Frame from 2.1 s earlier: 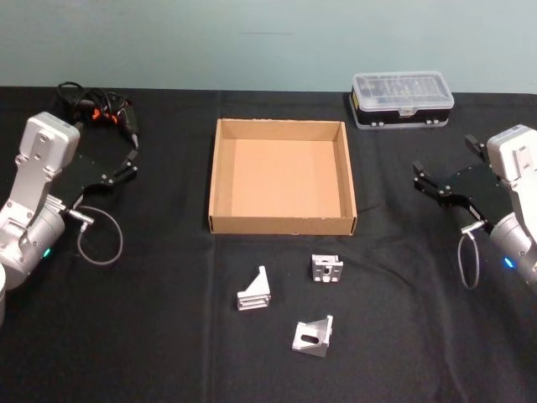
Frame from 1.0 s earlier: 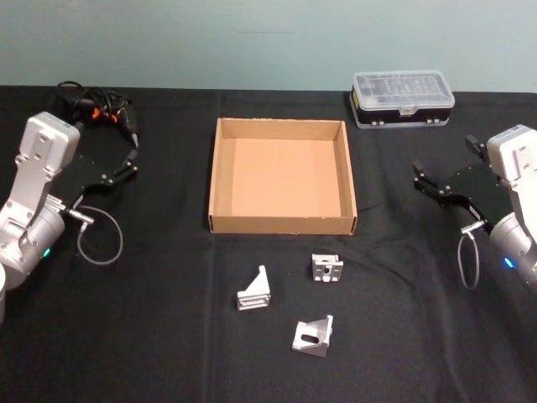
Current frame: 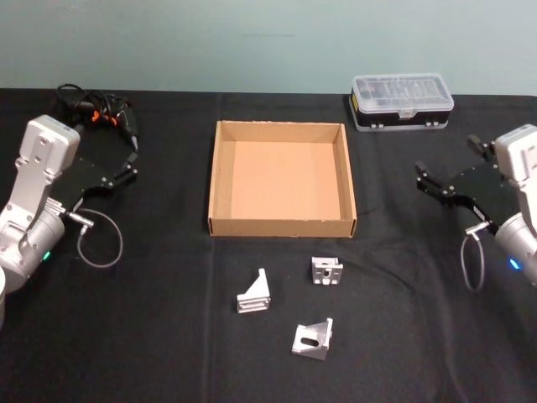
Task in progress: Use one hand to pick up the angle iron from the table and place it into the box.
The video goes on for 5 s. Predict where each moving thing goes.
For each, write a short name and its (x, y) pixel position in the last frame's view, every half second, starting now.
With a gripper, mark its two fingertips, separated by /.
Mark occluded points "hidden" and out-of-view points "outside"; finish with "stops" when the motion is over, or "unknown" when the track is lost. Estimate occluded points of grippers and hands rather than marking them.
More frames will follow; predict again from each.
robot's right gripper: (420, 165)/(470, 139) (425, 141)/(477, 109) (388, 172)/(429, 131) (350, 229)/(381, 185) (332, 280)/(355, 232) (319, 323)/(336, 270) (319, 351)/(333, 295) (317, 359)/(331, 304) (311, 365)/(325, 309) (310, 362)/(324, 309) (312, 350)/(320, 319)

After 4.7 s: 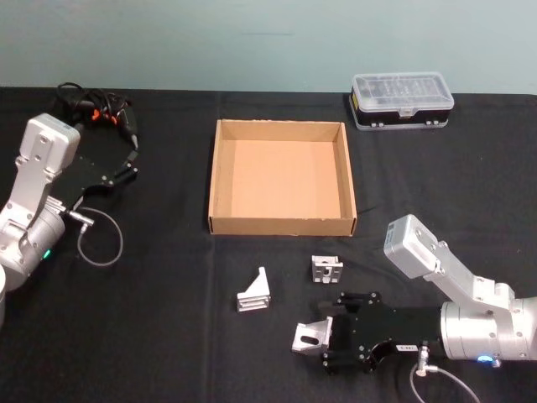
silver angle bracket: (313, 337) (312, 337) (305, 280) (315, 162) (311, 122) (295, 132) (293, 141) (291, 150) (290, 154) stops
robot's right gripper: (311, 357)/(323, 310) (312, 346)/(318, 322) (304, 293)/(312, 268) (311, 166)/(326, 146) (304, 128)/(320, 110) (289, 136)/(304, 120) (288, 144)/(302, 129) (285, 153)/(310, 126) (292, 149)/(325, 113) (321, 173)/(349, 128) (328, 250)/(343, 197)

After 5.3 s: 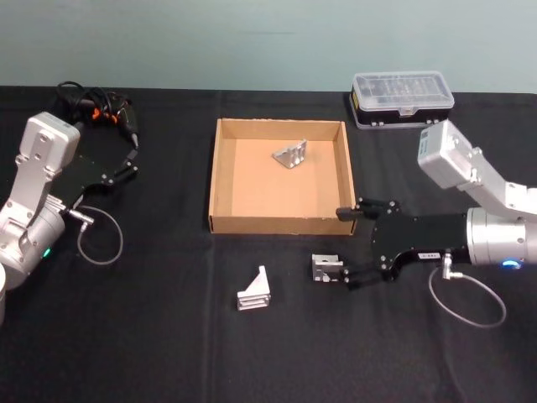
silver angle bracket: (326, 269) (326, 269) (326, 269) (326, 269) (326, 269) (326, 269) (327, 267) (326, 247) (325, 206) (322, 172) (316, 167)
robot's right gripper: (330, 275)/(340, 220) (329, 290)/(336, 235) (327, 291)/(334, 238) (324, 294)/(329, 242) (320, 295)/(325, 245) (318, 288)/(322, 251) (319, 274)/(321, 261) (321, 269)/(322, 262) (316, 222)/(318, 215) (313, 175)/(316, 168) (307, 170)/(310, 164)

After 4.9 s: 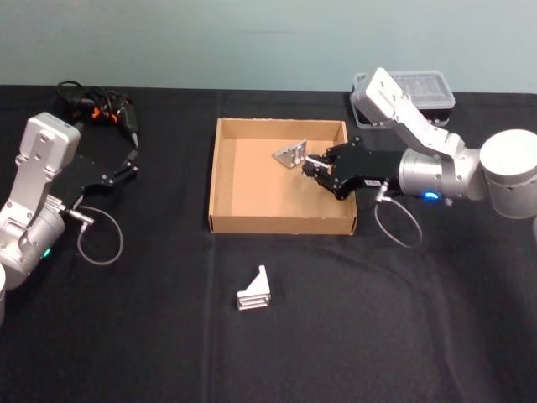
silver angle bracket: (316, 166) (313, 172) (310, 179) stops
robot's right gripper: (307, 170)/(310, 164) (306, 171)/(309, 165) (304, 175)/(311, 161) (304, 176)/(321, 144) (311, 172)/(335, 128) (302, 231)/(319, 181) (292, 273)/(299, 219) (280, 294)/(283, 239) (273, 300)/(272, 246) (263, 307)/(261, 253) (261, 310)/(259, 256)

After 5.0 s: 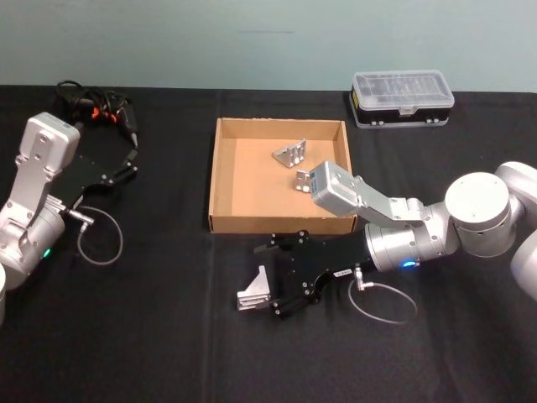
silver angle bracket: (255, 291) (255, 291) (255, 291) (254, 278) (256, 231) (263, 159) (251, 166) (247, 178) (250, 184) (251, 193) (251, 194)
robot's right gripper: (261, 310)/(259, 256) (259, 311)/(256, 258) (257, 305)/(255, 265) (257, 297)/(256, 268) (257, 229)/(260, 200) (263, 166)/(273, 140) (251, 173)/(260, 149) (247, 187)/(255, 163) (250, 193)/(258, 168) (248, 201)/(262, 158) (261, 160)/(286, 118)

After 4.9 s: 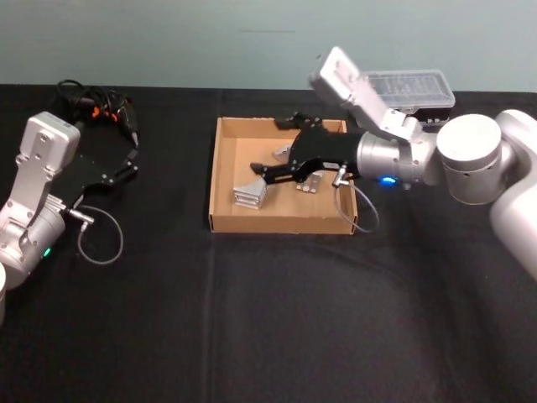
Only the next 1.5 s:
robot's right gripper: (255, 171)/(277, 127) (309, 132)/(347, 96) (352, 144)/(397, 118) (353, 154)/(399, 130)

